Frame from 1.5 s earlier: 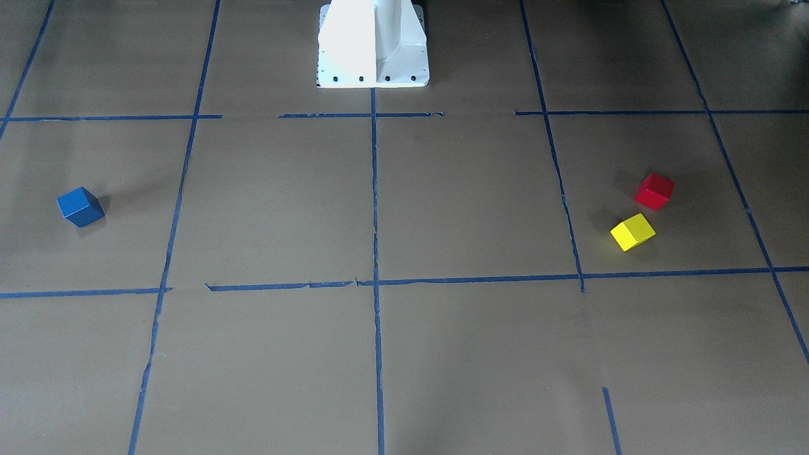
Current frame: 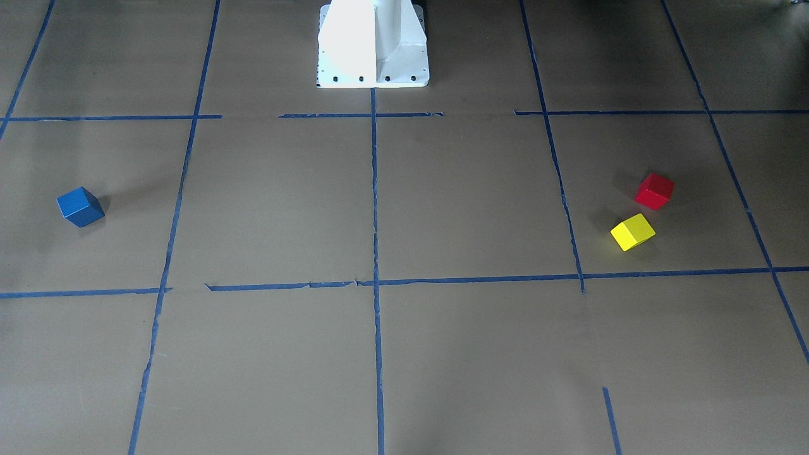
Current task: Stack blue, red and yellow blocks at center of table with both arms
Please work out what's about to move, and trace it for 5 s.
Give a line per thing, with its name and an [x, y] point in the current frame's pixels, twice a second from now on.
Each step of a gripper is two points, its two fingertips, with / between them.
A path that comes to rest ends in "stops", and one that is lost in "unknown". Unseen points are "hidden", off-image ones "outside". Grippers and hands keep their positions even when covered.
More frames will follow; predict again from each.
blue block: [81, 207] [81, 207] [81, 207] [81, 207] [98, 202] [141, 198] [238, 198] [335, 198] [370, 202] [373, 207] [373, 208]
robot's right gripper: outside [40, 161]/outside [94, 187]/[48, 209] [102, 196]/[58, 217] [106, 205]/[80, 218] [158, 189]/[133, 201] [294, 179]/[269, 185] [373, 198]/[346, 201] [389, 209]/[363, 211] [388, 215]/[363, 216] [397, 209]/[359, 214]

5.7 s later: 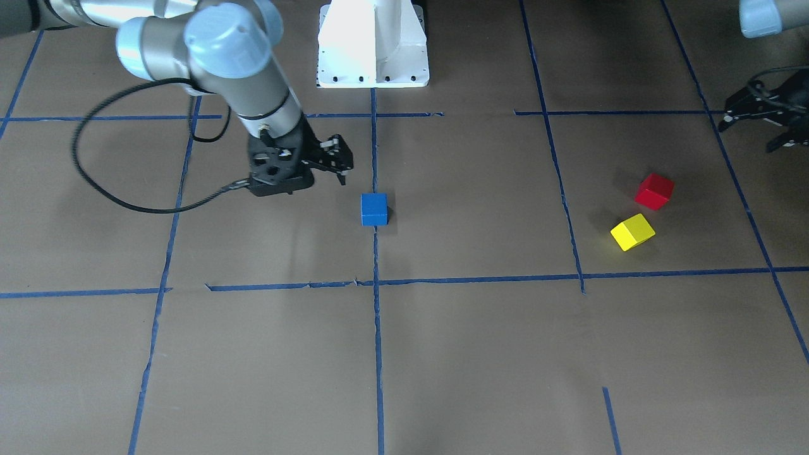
red block: [655, 192] [655, 192] [655, 192] [653, 192] [647, 194] [641, 195] [549, 184] [422, 171] [378, 186] [375, 191] [374, 196]
robot's left gripper: [767, 147]/[723, 129] [711, 180]/[671, 157] [696, 190]/[656, 170] [678, 197]/[638, 180] [671, 199]/[635, 184] [647, 200]/[623, 191] [531, 183]/[507, 178] [419, 171]/[391, 170] [389, 189]/[362, 188] [385, 199]/[358, 198] [384, 199]/[357, 198]
robot's right gripper: [346, 184]/[298, 193] [282, 163]/[235, 171] [280, 162]/[233, 169] [287, 163]/[240, 170] [288, 164]/[241, 171] [282, 162]/[234, 169] [227, 149]/[179, 154] [154, 148]/[102, 153] [134, 147]/[82, 152] stops

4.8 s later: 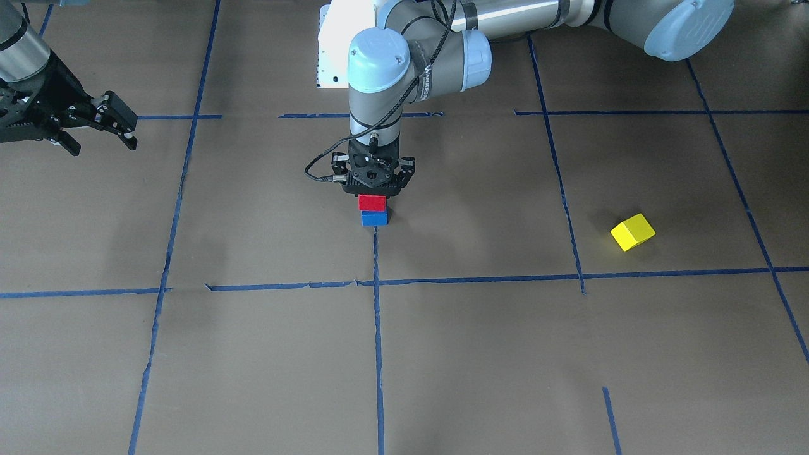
robot's left gripper: [383, 199]/[356, 198] [386, 202]/[359, 201] [387, 203]/[357, 202] [390, 195]/[342, 191] [459, 188]/[408, 182] [586, 202]/[537, 200] [651, 202]/[609, 210] [660, 208]/[622, 221] [660, 216]/[624, 230] [657, 222]/[622, 237] [653, 231]/[619, 245]

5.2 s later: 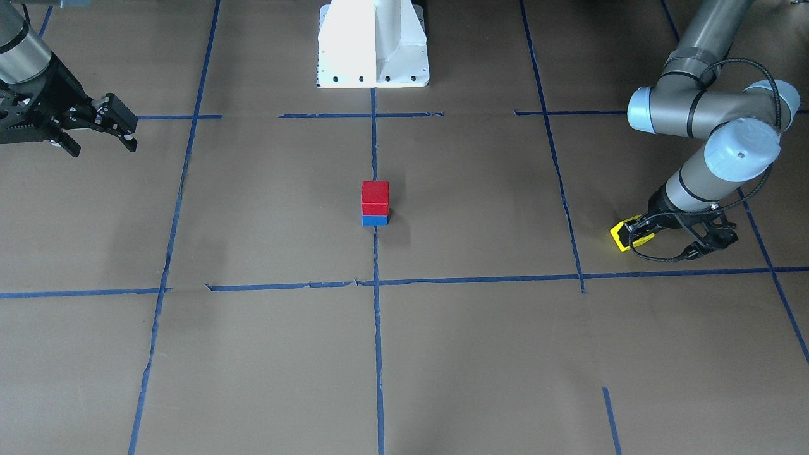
yellow block: [633, 231] [586, 212] [527, 200] [462, 192] [397, 184] [375, 182] stops
robot's left gripper: [650, 232]/[620, 245] [616, 223]/[593, 229] [494, 176]/[466, 175] [409, 171]/[379, 168] [389, 189]/[359, 187] [388, 191]/[359, 190] [388, 191]/[356, 190] [397, 188]/[346, 185] [473, 186]/[418, 181] [672, 167]/[618, 155] [807, 148]/[753, 134]
robot's right gripper: [135, 149]/[83, 153] [138, 141]/[86, 147] [137, 136]/[85, 143] [137, 138]/[85, 144] [138, 140]/[86, 146] [139, 140]/[87, 147] [139, 141]/[87, 147] [139, 142]/[86, 148] [110, 148]/[56, 152] [25, 153]/outside outside

